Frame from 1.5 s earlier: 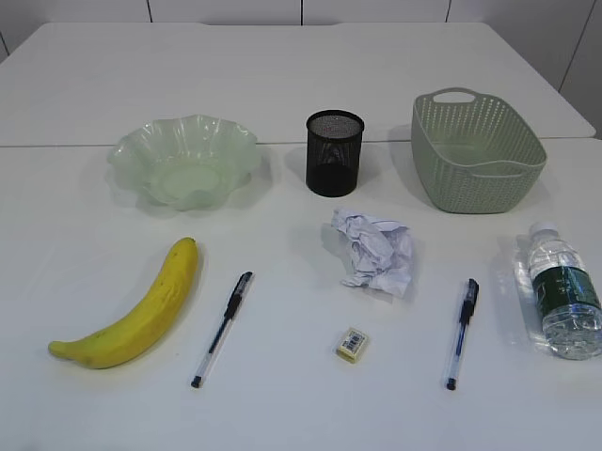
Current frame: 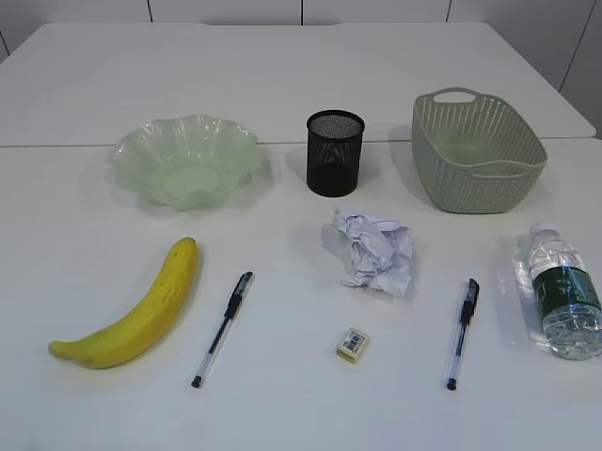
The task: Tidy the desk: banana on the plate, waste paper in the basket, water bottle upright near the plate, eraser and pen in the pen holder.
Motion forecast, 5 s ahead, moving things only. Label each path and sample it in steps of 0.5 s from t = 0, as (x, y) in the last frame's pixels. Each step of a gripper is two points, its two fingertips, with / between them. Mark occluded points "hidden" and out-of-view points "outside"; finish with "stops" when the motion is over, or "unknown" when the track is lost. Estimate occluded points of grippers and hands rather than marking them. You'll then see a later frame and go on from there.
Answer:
robot's left gripper: outside outside outside outside outside outside outside outside (61, 245)/(102, 252) (85, 246)/(123, 255) (138, 273)/(173, 285)

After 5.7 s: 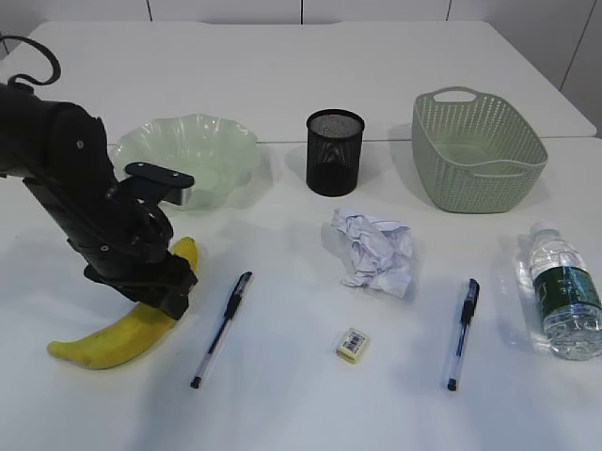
yellow banana: (143, 319) (145, 318) (146, 246) (157, 168) (174, 122) (183, 133) (189, 136) (190, 148) (192, 160) (195, 167) (200, 164)
robot's left gripper: (150, 298)/(183, 311) (152, 322)/(173, 330) (143, 294)/(161, 301) (159, 141)/(177, 149) (182, 144)/(198, 151) (189, 139)/(205, 144) (183, 152)/(198, 156) (180, 154)/(195, 158) (177, 145)/(197, 151) (170, 148)/(200, 156) (153, 146)/(185, 156)

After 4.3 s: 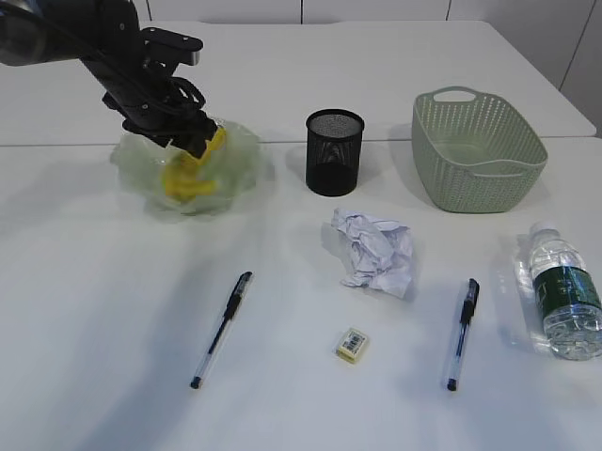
yellow banana: (193, 168) (198, 165) (203, 162) stops
robot's left gripper: (172, 147)/(200, 154) (163, 154)/(194, 163) (134, 139)/(167, 150) (109, 135)/(145, 146) (74, 130)/(114, 142) (5, 159)/(52, 170) outside outside outside outside outside
robot's right gripper: outside outside outside outside outside outside outside (562, 223)/(600, 218) (535, 203)/(573, 195) (471, 227)/(509, 204) (376, 268)/(411, 246)

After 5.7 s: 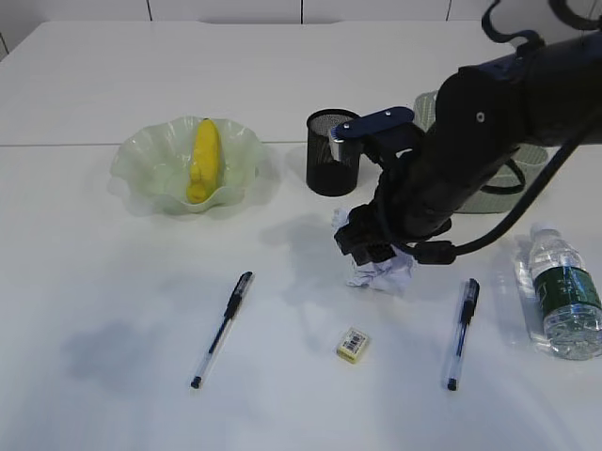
crumpled white paper: (375, 252) (375, 252) (375, 252) (381, 243) (387, 234) (400, 182) (429, 116) (502, 96) (480, 101) (475, 100) (479, 118)
robot's right gripper: (354, 259)/(388, 243) (364, 246)/(399, 232) (368, 260)/(395, 248) (379, 253)/(381, 253) (383, 235)/(383, 235) (397, 182)/(397, 182) (430, 101)/(430, 101) (510, 90)/(510, 90) (478, 101)/(478, 101) (472, 88)/(472, 88) (480, 101)/(480, 101)

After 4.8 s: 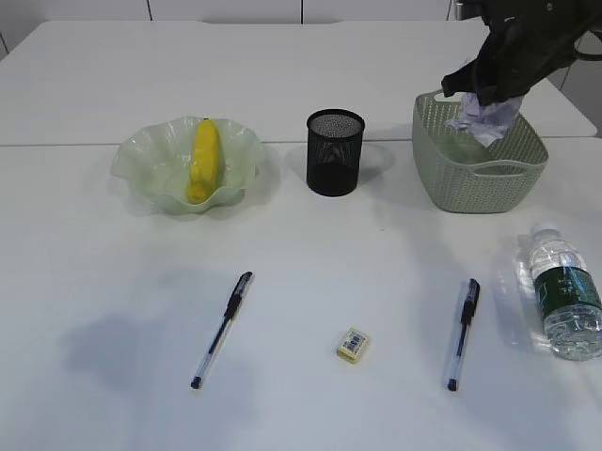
crumpled white paper: (485, 105) (472, 131) (465, 148) stops
robot's right gripper: (481, 99)/(481, 99) (473, 106)/(485, 103) (464, 125)/(494, 118) (483, 89)/(518, 81) (513, 86)/(557, 77) (542, 168)/(590, 159) (592, 204)/outside (563, 204)/outside (541, 208)/(586, 210) (550, 208)/(594, 209) (552, 211)/(595, 213)

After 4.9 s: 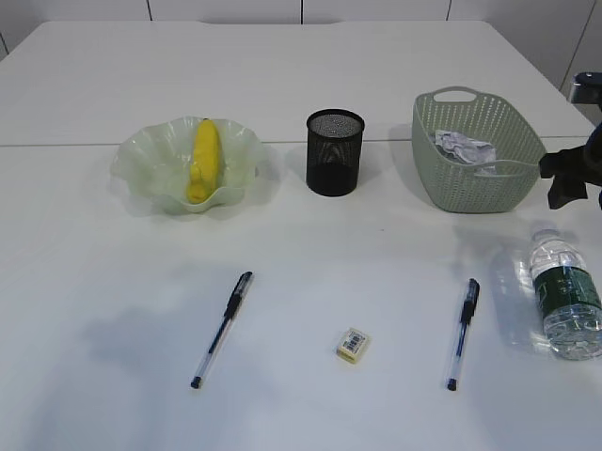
clear water bottle with green label: (564, 292) (564, 292) (564, 292) (566, 292) (569, 292) (573, 288) (578, 281) (591, 248) (597, 191) (574, 142) (529, 107)
robot's right gripper: (555, 207)/(599, 209) (534, 221)/(576, 223) (521, 241)/(561, 244) (526, 243)/(552, 245) (529, 242)/(552, 244) (544, 216)/(569, 219) (551, 217)/(574, 218) (573, 182)/(596, 183) (590, 110)/outside (548, 42)/(566, 37) outside

